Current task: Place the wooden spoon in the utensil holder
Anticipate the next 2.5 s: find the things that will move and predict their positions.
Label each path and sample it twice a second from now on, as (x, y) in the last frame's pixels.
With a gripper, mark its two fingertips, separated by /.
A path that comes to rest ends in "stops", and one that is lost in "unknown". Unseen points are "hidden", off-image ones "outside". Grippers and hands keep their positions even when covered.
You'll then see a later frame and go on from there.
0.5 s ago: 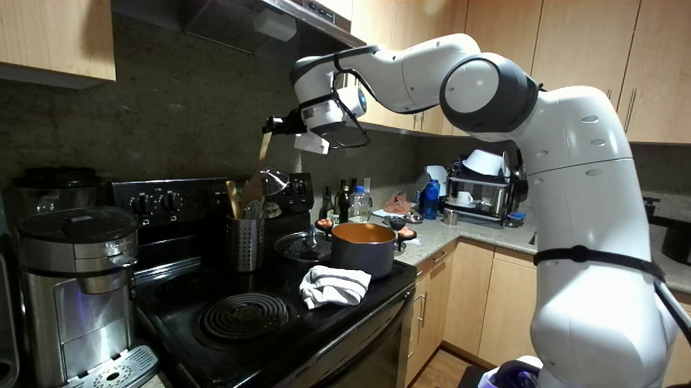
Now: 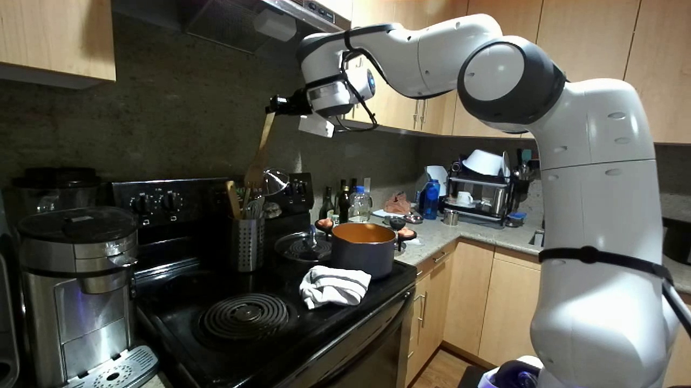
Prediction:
wooden spoon: (259, 156) (250, 166) (248, 185) (251, 199) (256, 217) (256, 224)
gripper: (275, 113)/(268, 111) (265, 123)/(258, 121) (262, 145)/(256, 144) (262, 157)/(256, 157) (265, 178)/(259, 178) (271, 180)/(256, 180)

